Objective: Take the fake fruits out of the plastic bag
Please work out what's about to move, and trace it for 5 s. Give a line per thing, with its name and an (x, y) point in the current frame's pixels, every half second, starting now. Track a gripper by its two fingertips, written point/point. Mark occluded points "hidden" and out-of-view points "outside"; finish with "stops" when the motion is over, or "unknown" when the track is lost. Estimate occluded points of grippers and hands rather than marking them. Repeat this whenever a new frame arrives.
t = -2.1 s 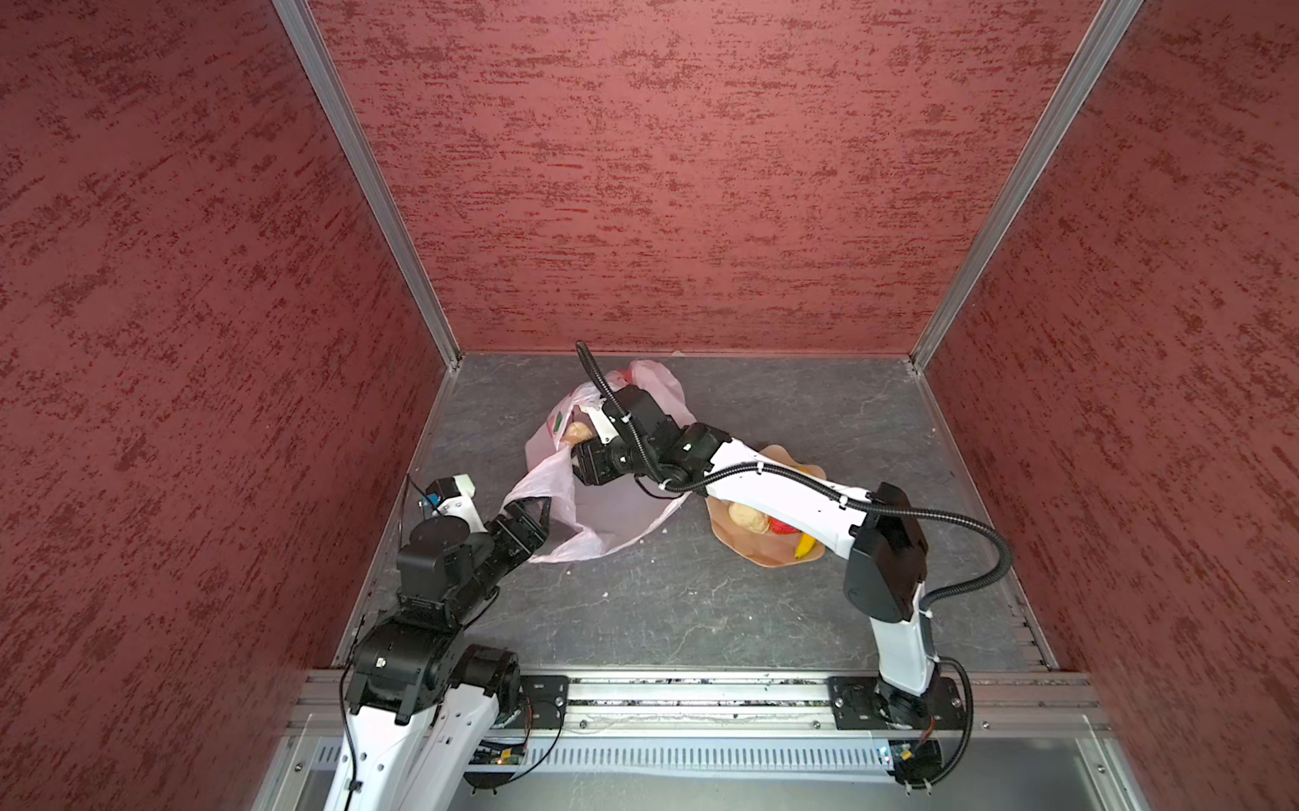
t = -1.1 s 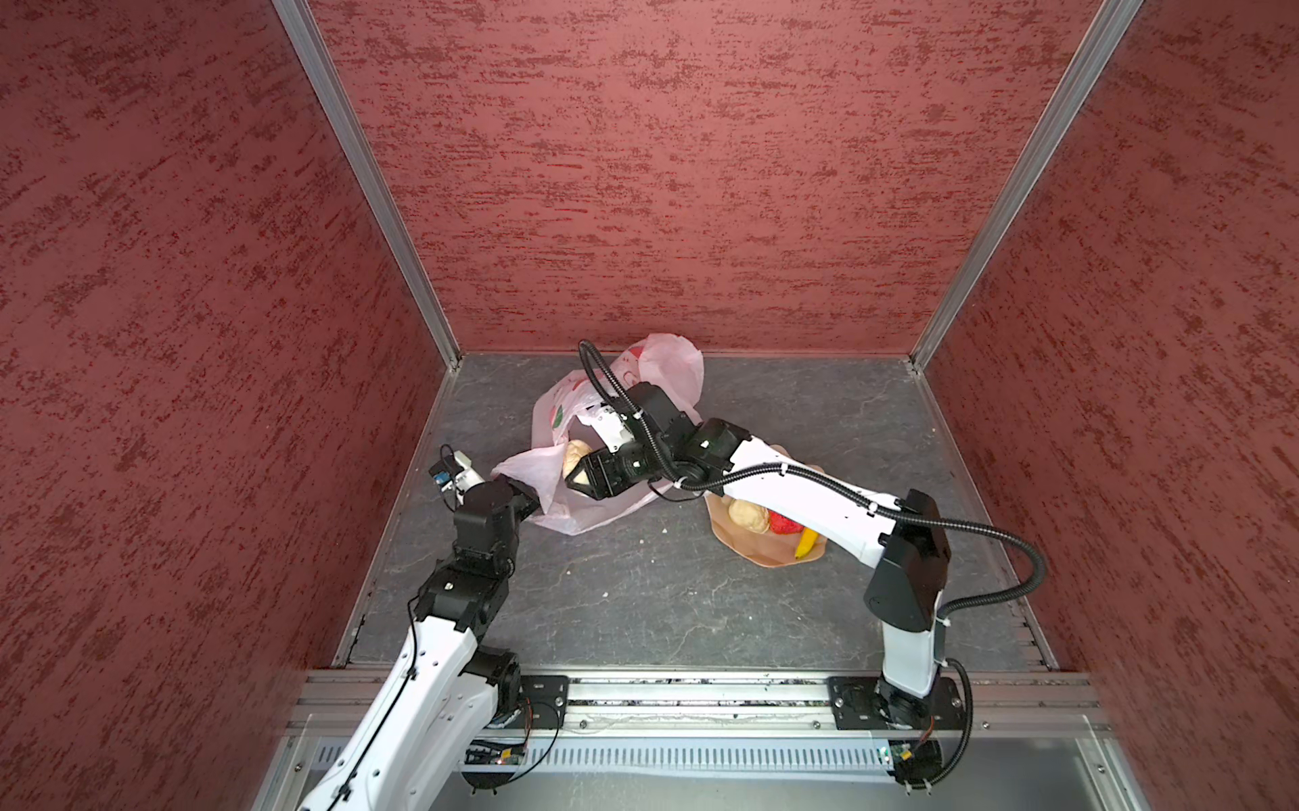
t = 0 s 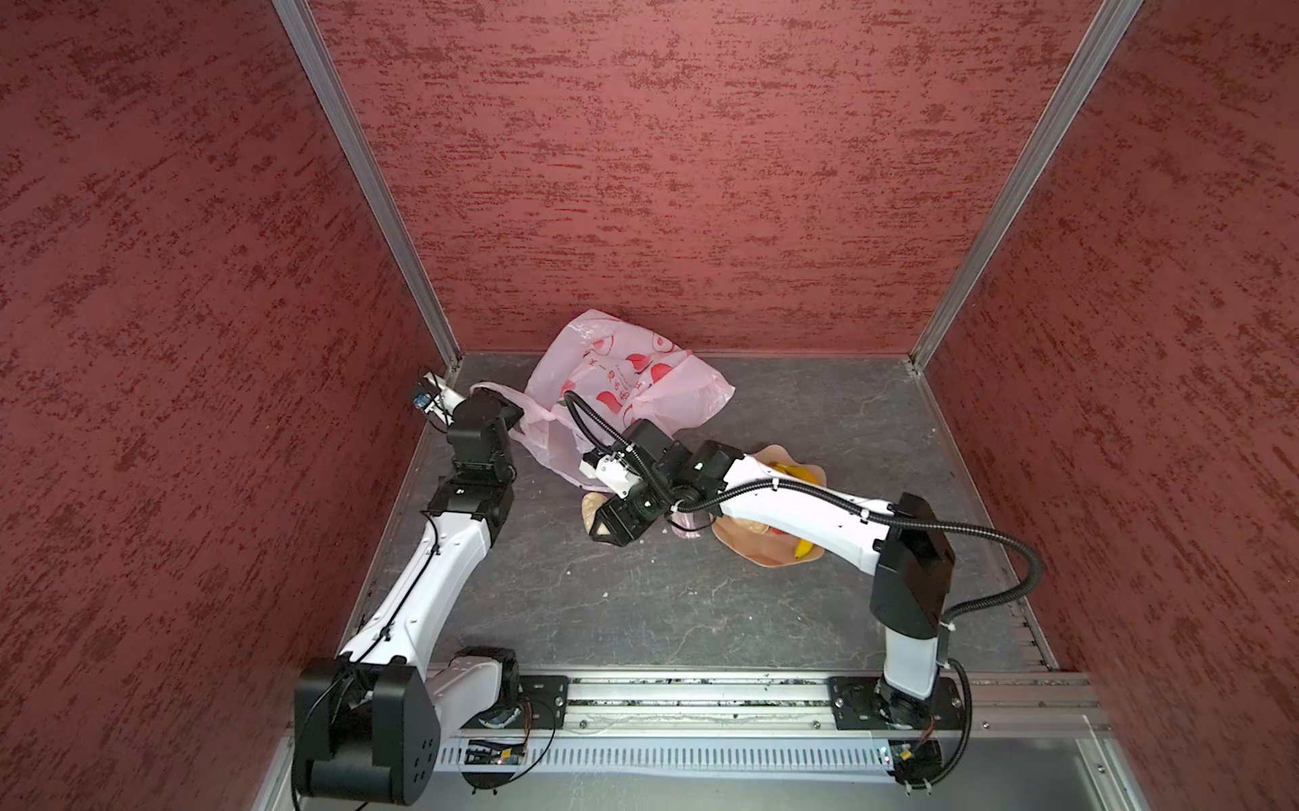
pink plastic bag: (613, 399) (581, 410) (558, 430) (561, 434) (575, 444) (610, 451) (641, 455) (637, 452) (627, 450) stops
beige oval fruit: (597, 511) (607, 514) (615, 518) (625, 506) (650, 480) (703, 481) (750, 489) (750, 505) (763, 523) (770, 531) (773, 536)
robot's left gripper: (473, 392)/(482, 382) (454, 379)/(462, 369) (444, 386)/(451, 377) (459, 410)/(467, 401) (498, 466)/(508, 456) (531, 509)/(565, 484) (525, 510)/(567, 481) (499, 494)/(541, 461) (487, 488)/(528, 453) stops
robot's right gripper: (592, 537)/(612, 517) (602, 540)/(622, 520) (611, 543)/(632, 524) (618, 534)/(640, 516) (632, 502)/(658, 485) (721, 486)/(751, 479) (728, 501)/(756, 494) (734, 523)/(762, 515) (746, 536)/(774, 528) (753, 538)/(781, 533) (755, 544)/(787, 538)

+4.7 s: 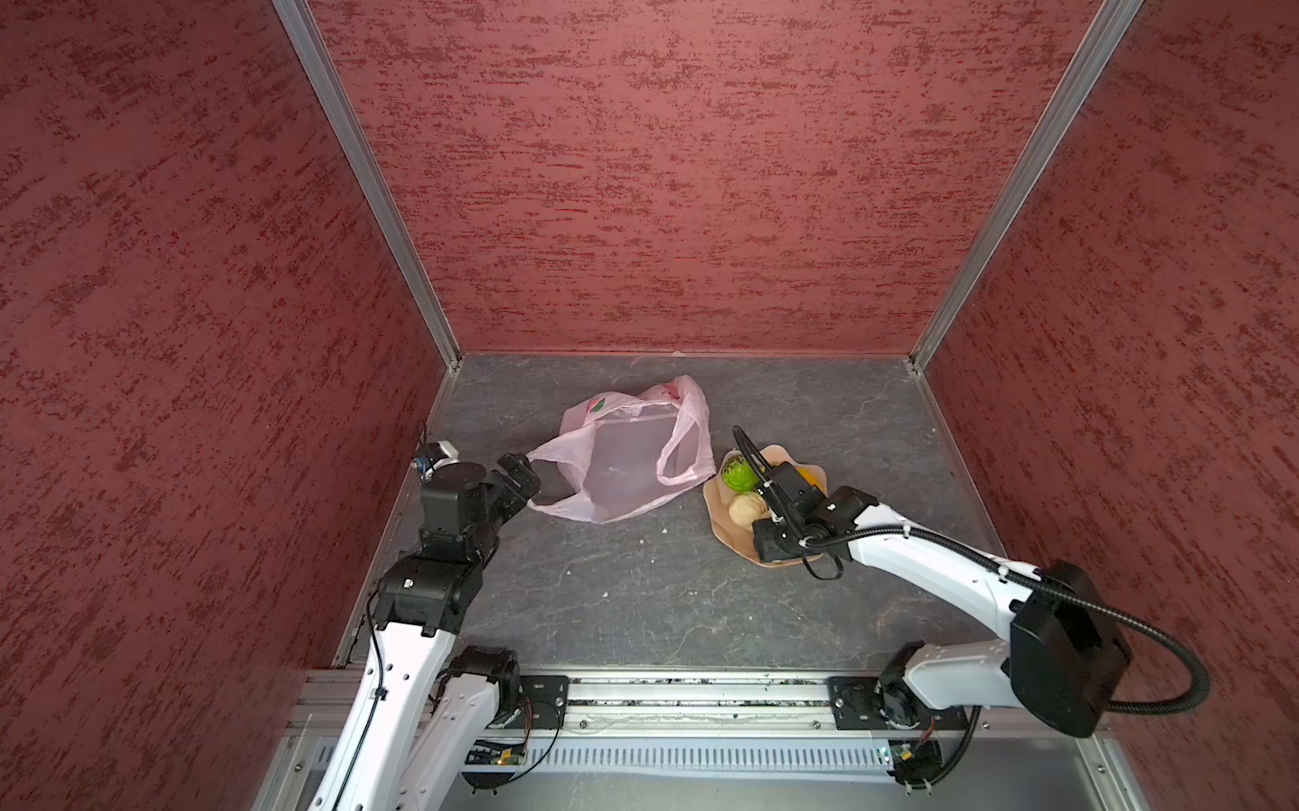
pink plastic bag: (625, 450) (625, 450) (622, 450) (619, 450) (619, 450) (619, 438) (619, 424) (609, 397) (594, 371) stops
robot's left gripper: (480, 493)/(523, 458) (477, 491)/(520, 456) (468, 469)/(515, 437) (478, 492)/(529, 466) (553, 603)/(581, 583) (619, 566)/(647, 553) (651, 491)/(675, 478) (638, 443)/(657, 427) (611, 412)/(627, 394) (635, 431)/(656, 412) (560, 449)/(591, 428)
robot's right gripper: (757, 545)/(785, 539) (752, 544)/(790, 537) (752, 527)/(796, 521) (762, 481)/(810, 479) (793, 449)/(817, 450) (798, 436)/(819, 439) (803, 434)/(824, 437) (804, 433)/(826, 437) (807, 435)/(830, 439) (808, 432)/(838, 440) (823, 444)/(846, 451)

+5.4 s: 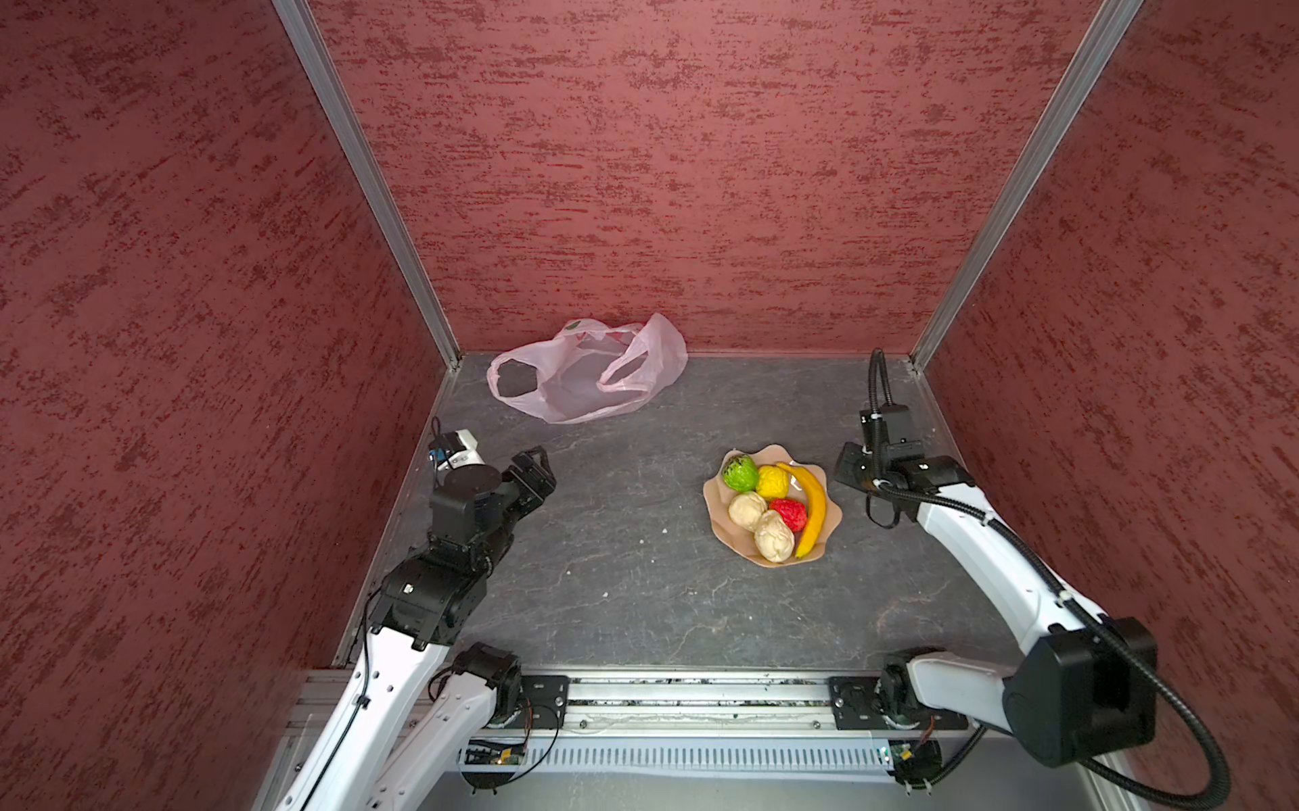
beige oval fruit: (773, 537) (773, 537) (771, 537) (768, 537) (739, 541) (704, 545) (669, 549) (655, 549) (647, 549) stops
tan scalloped bowl: (771, 507) (771, 507) (766, 508) (760, 509) (735, 512) (704, 516) (674, 520) (663, 520) stops
green fruit: (741, 474) (741, 474) (733, 476) (726, 478) (704, 480) (678, 481) (653, 482) (643, 482) stops
yellow lemon: (771, 483) (771, 483) (765, 483) (758, 483) (736, 486) (711, 491) (685, 496) (675, 496) stops
red fruit: (787, 515) (787, 515) (783, 515) (778, 515) (753, 519) (723, 525) (692, 530) (681, 531) stops
yellow banana: (810, 509) (810, 509) (804, 508) (799, 507) (774, 512) (744, 519) (714, 526) (704, 527) stops
beige round fruit: (747, 511) (747, 511) (742, 513) (738, 515) (712, 516) (682, 517) (652, 519) (640, 518) stops
robot's left gripper: (505, 476)/(541, 451) (499, 484)/(536, 457) (493, 483)/(530, 455) (496, 484)/(532, 457) (494, 489)/(529, 461) (493, 497)/(528, 469) (490, 503)/(524, 474) (492, 507)/(526, 477) (484, 496)/(524, 462) (467, 475)/(510, 441) (469, 475)/(519, 457)
robot's right gripper: (852, 467)/(853, 467) (851, 485)/(852, 485) (832, 488)/(833, 488) (814, 485)/(814, 485) (800, 497)/(801, 497) (772, 502)/(773, 502) (733, 515)/(734, 515) (714, 514)/(714, 514) (722, 503)/(738, 507) (759, 488)/(794, 500) (819, 470)/(865, 487)

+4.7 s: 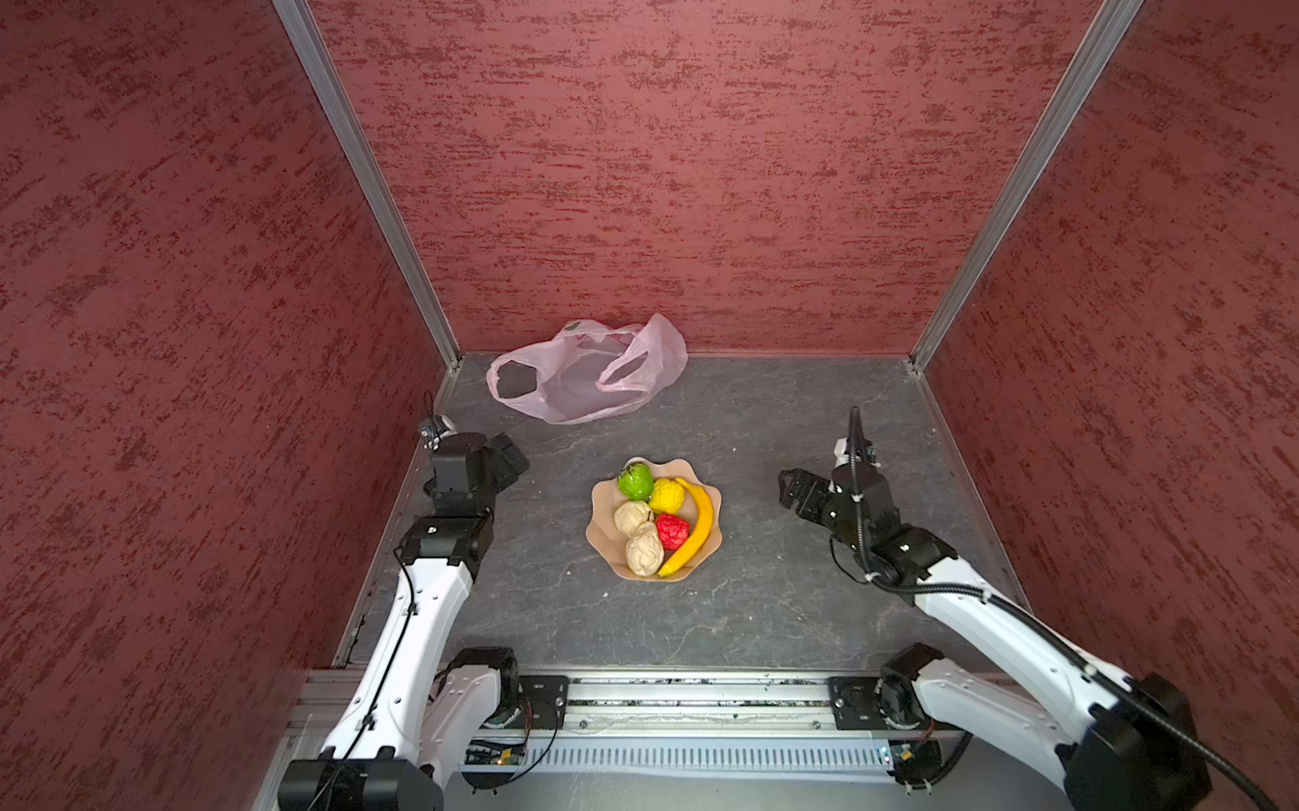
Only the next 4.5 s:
robot's left gripper: (458, 470)/(505, 441) (486, 473)/(534, 459) (501, 459)/(548, 452) stops
robot's right gripper: (782, 475)/(825, 489) (829, 466)/(877, 484) (827, 462)/(877, 479) (836, 449)/(891, 465) (858, 447)/(912, 464) stops

